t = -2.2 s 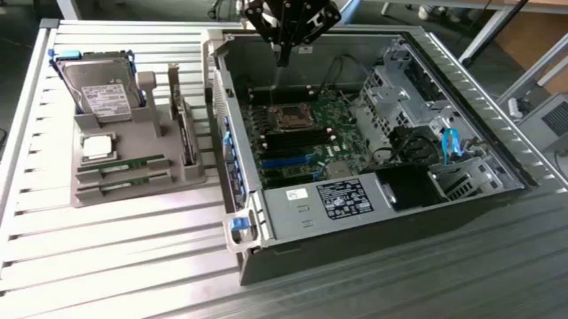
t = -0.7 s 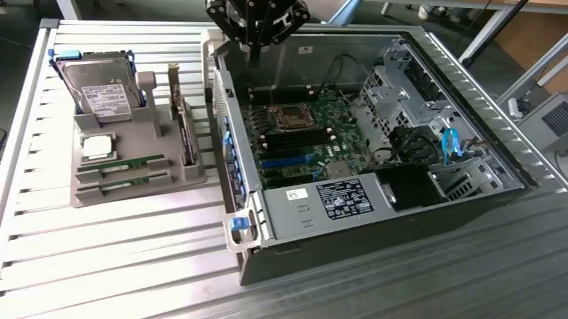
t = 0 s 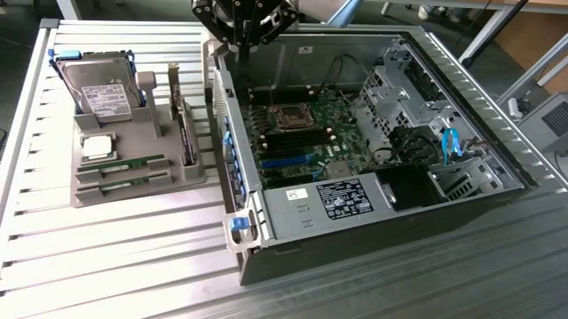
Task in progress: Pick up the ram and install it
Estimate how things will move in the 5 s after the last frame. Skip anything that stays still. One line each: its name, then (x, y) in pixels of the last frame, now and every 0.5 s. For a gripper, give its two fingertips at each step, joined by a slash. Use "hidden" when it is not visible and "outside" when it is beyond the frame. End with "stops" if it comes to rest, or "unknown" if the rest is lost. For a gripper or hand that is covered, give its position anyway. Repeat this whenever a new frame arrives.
black robot gripper: (240, 67)/(246, 67) (236, 68)/(241, 68) (227, 68)/(233, 68) (217, 68)/(222, 68) (208, 68)/(213, 68) (202, 69)/(208, 69) (196, 69)/(202, 69) (190, 69)/(196, 69) (183, 69)/(189, 69) (174, 69)/(180, 69) (168, 70)/(174, 70)

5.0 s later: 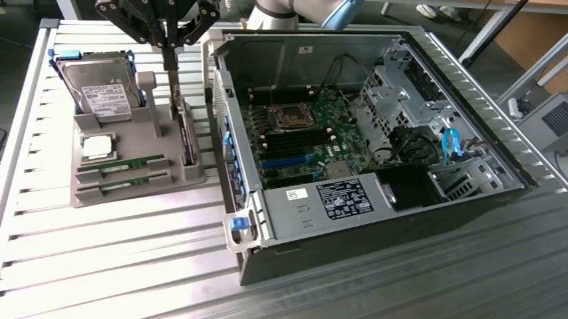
black robot gripper: (168, 70)/(174, 70) (157, 70)/(164, 70) (146, 70)/(153, 70) (133, 71)/(140, 71) (118, 72)/(125, 72) (115, 73)/(122, 73) (115, 75)/(122, 75) (115, 77)/(122, 77) (115, 79)/(122, 79) (115, 81)/(122, 81) (115, 84)/(122, 84)

